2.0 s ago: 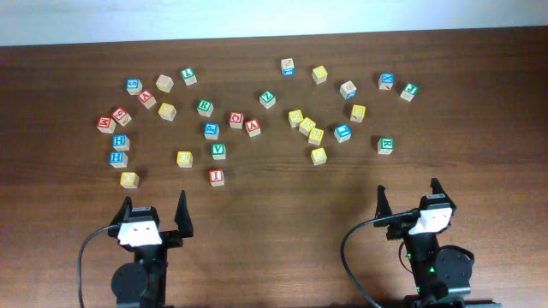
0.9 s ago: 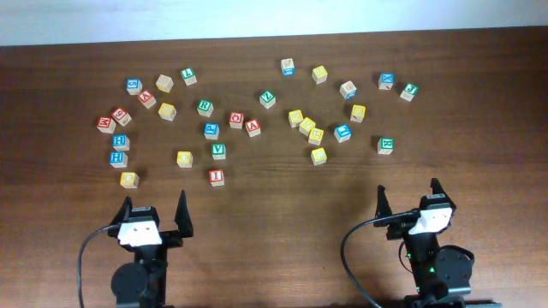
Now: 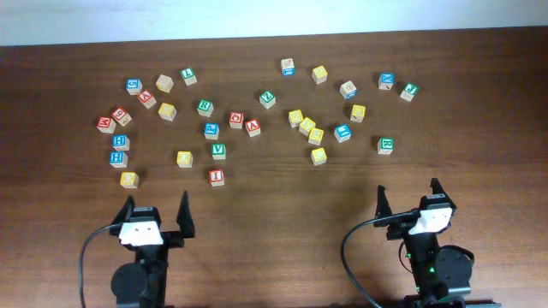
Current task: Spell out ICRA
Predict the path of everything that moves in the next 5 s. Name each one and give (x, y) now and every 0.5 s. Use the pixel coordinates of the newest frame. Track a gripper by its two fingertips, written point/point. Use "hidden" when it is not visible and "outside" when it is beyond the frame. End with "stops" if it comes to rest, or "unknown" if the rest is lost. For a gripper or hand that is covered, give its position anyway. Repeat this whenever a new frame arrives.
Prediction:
red letter I block: (217, 177) (217, 177) (217, 177) hidden hidden (217, 177) hidden (228, 184) (236, 208) hidden hidden
robot's left gripper: (133, 197)/(179, 193) (193, 197)/(234, 241) (180, 139)/(223, 195) (166, 163)/(215, 161) (184, 191)/(226, 182) (198, 183)/(226, 177) (209, 180)/(217, 179) (224, 167)/(232, 165) (238, 214)/(245, 213) (246, 215)/(255, 214) (247, 208)/(258, 207)

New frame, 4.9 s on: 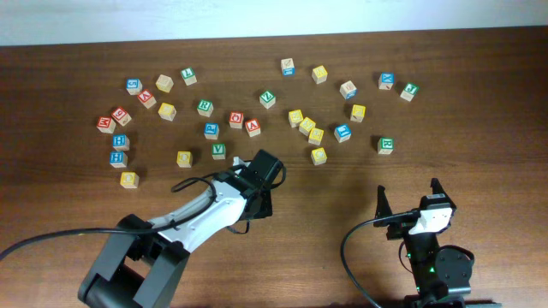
robot's left gripper: (246, 208)/(257, 207) (236, 212)/(264, 211) (206, 177)/(253, 169) (183, 175)/(228, 160) (179, 174)/(225, 158) (158, 163)/(201, 143) (186, 153)/(224, 146) (170, 151)/(211, 143) (215, 157)/(255, 152) (162, 167)/(203, 155) (162, 167)/(202, 155)
robot's right gripper: (381, 187)/(426, 182) (381, 187)/(426, 182) (381, 187)/(426, 182) (381, 187)/(426, 182) (381, 187)/(426, 182) (381, 187)/(426, 182) (381, 187)/(426, 182) (381, 187)/(426, 182) (381, 187)/(426, 182) (381, 187)/(426, 182) (366, 220)/(390, 182)

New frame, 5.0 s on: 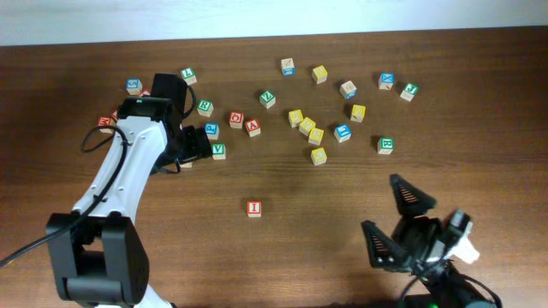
yellow letter C block: (319, 156) (319, 156) (319, 156) (319, 156) hidden (333, 146) (379, 191) hidden hidden hidden hidden
robot's right gripper: (366, 220)/(390, 182) (417, 150)/(480, 123) (315, 135)/(348, 131) (305, 160)/(330, 154) (310, 160)/(323, 157) (319, 163)/(323, 162) (376, 188)/(383, 188) (310, 208)/(315, 209) (281, 197)/(286, 197) (278, 206)/(283, 205) (276, 211)/(284, 210)

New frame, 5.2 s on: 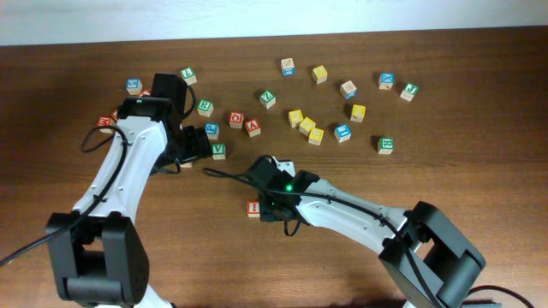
robot's right gripper: (274, 208)/(281, 207) (270, 207)/(282, 205) (270, 208)/(285, 205) (272, 212)/(280, 211) (268, 201)/(284, 200) (406, 141)/(457, 163) (395, 132)/(437, 156) (383, 118)/(401, 146) (380, 135)/(388, 152) (380, 135)/(389, 151) (382, 141)/(386, 147)

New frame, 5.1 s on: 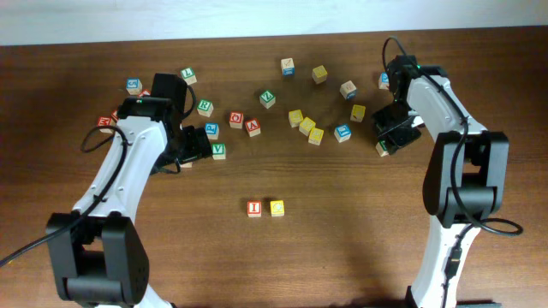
green letter R block: (384, 147) (334, 178) (298, 202) (300, 205) stops
robot's left gripper: (162, 167)/(202, 155) (162, 167)/(202, 155) (162, 167)/(202, 155) (162, 167)/(202, 155) (162, 167)/(202, 155) (162, 167)/(202, 155) (162, 167)/(202, 155) (216, 173)/(255, 164) (245, 118)/(277, 115) (246, 126)/(270, 119) (246, 126)/(256, 122)
robot's right gripper: (382, 143)/(387, 149) (323, 176)/(332, 177) (295, 202)/(304, 200) (293, 208)/(306, 206) (293, 158)/(325, 158) (344, 140)/(384, 152) (425, 144)/(460, 171) stops

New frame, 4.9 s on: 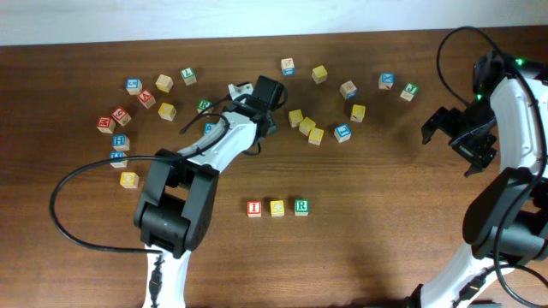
robot's left gripper: (245, 126)/(257, 122) (246, 126)/(254, 124) (314, 177)/(324, 177) (329, 211)/(339, 212) (319, 199)/(330, 199) (316, 197)/(336, 200) (318, 195)/(338, 211) (324, 204)/(335, 213) (318, 202)/(327, 204) (319, 209)/(329, 208) (315, 204)/(327, 204)

